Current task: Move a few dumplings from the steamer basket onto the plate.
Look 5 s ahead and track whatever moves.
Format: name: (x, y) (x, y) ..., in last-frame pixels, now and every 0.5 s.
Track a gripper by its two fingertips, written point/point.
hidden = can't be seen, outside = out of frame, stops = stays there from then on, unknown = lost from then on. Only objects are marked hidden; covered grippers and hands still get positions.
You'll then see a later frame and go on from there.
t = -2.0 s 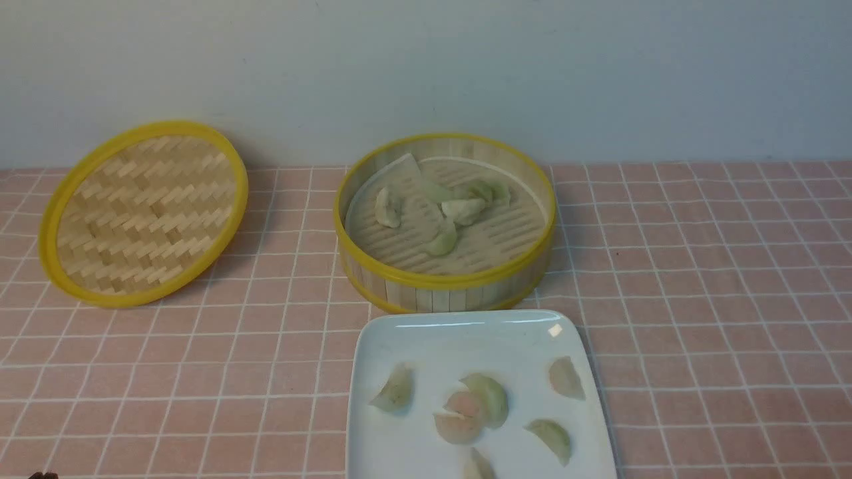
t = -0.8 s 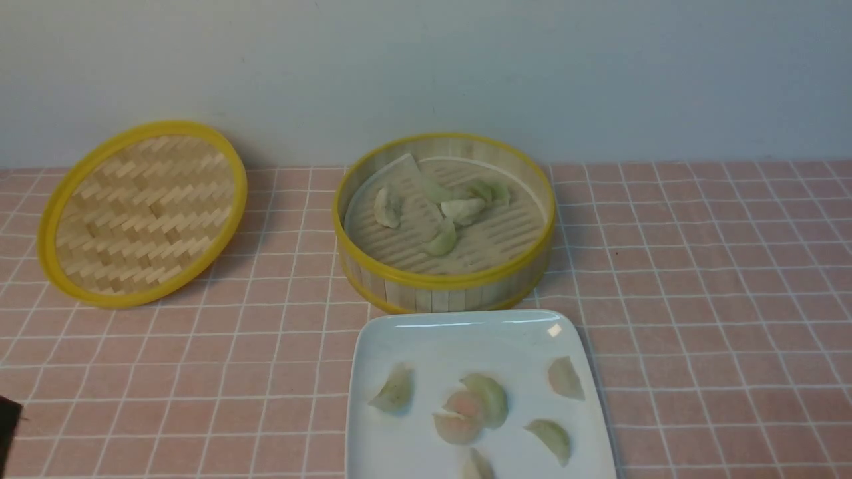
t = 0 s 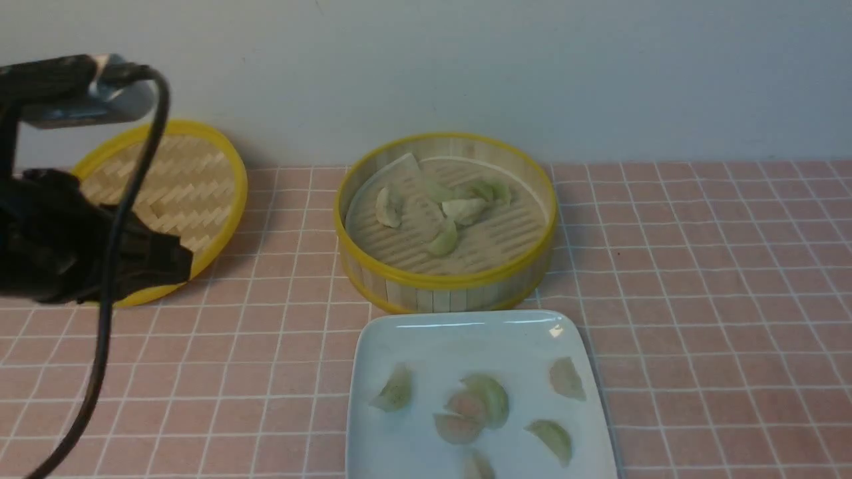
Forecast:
white dumpling: (387, 208) hidden hidden hidden (377, 162) (357, 282) (411, 452) (403, 450) stops
green dumpling: (442, 238) (442, 238) (442, 238) (442, 238) (442, 238) (442, 238) (442, 238) (442, 238) (442, 238) (442, 238) (454, 208)
robot's left gripper: (186, 270)/(186, 270) (339, 194)/(339, 194) (373, 166)/(400, 176) (384, 196)/(409, 206) (376, 145)/(391, 151) (371, 259)/(388, 268) (423, 423)/(445, 441) (351, 349)/(355, 352) (215, 303)/(215, 303) (128, 333)/(128, 333) (97, 329)/(97, 329)
robot's right gripper: outside outside outside outside outside outside (845, 366)/(846, 366) (692, 247)/(695, 246) (469, 210)/(503, 203) (421, 233)/(464, 229) (438, 200)/(457, 197)

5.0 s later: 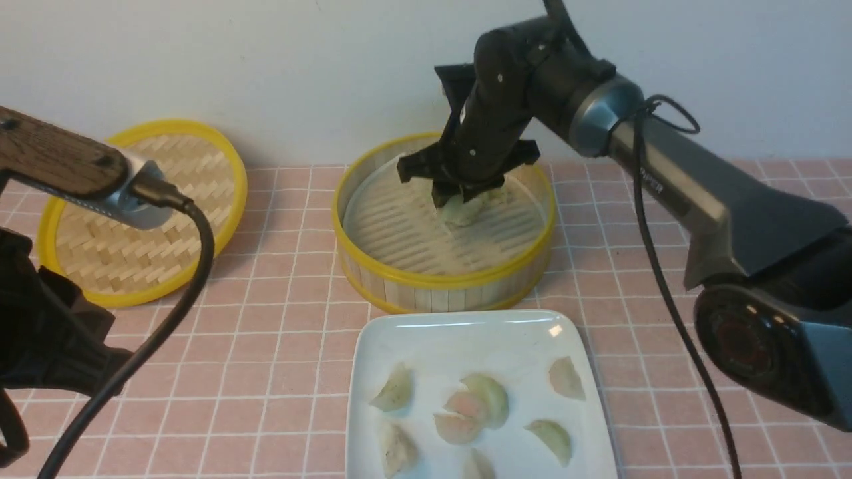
green dumpling: (454, 208) (429, 277) (464, 348) stops
white dumpling: (462, 210) hidden hidden (462, 210) (469, 224) (494, 281) (518, 338) (511, 350) stops
robot's left gripper: (97, 329)/(97, 329) (85, 330)/(85, 330) (84, 330)/(84, 330) (83, 330)/(83, 330) (81, 329)/(81, 329) (80, 329)/(80, 329) (98, 338)/(98, 338) (105, 333)/(105, 333) (106, 339)/(106, 339) (157, 294)/(157, 294) (93, 267)/(93, 267)
robot's right gripper: (438, 200)/(457, 197) (408, 299)/(428, 291) (405, 281)/(460, 256) (447, 207)/(496, 196) (448, 216)/(483, 208) (455, 165)/(494, 158) (496, 342)/(537, 324) (500, 345)/(559, 319) (701, 151)/(703, 151) outside outside

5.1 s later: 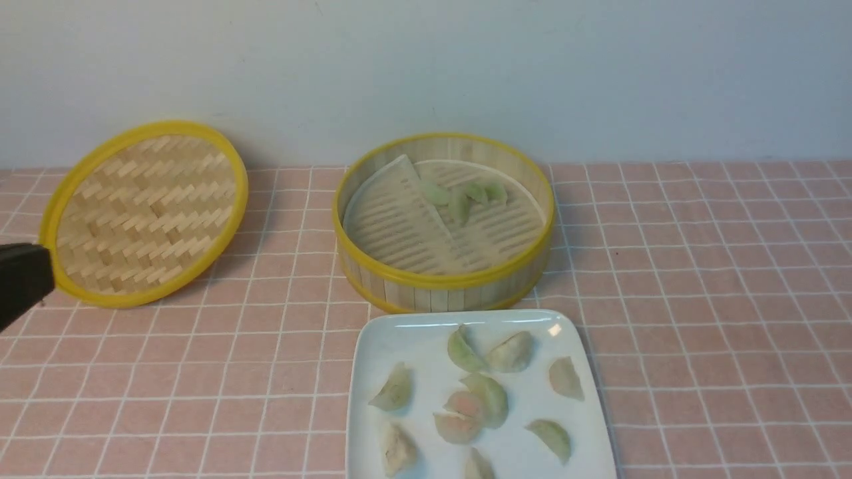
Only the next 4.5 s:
robot's left gripper: (50, 270)/(50, 270) outside outside outside stops

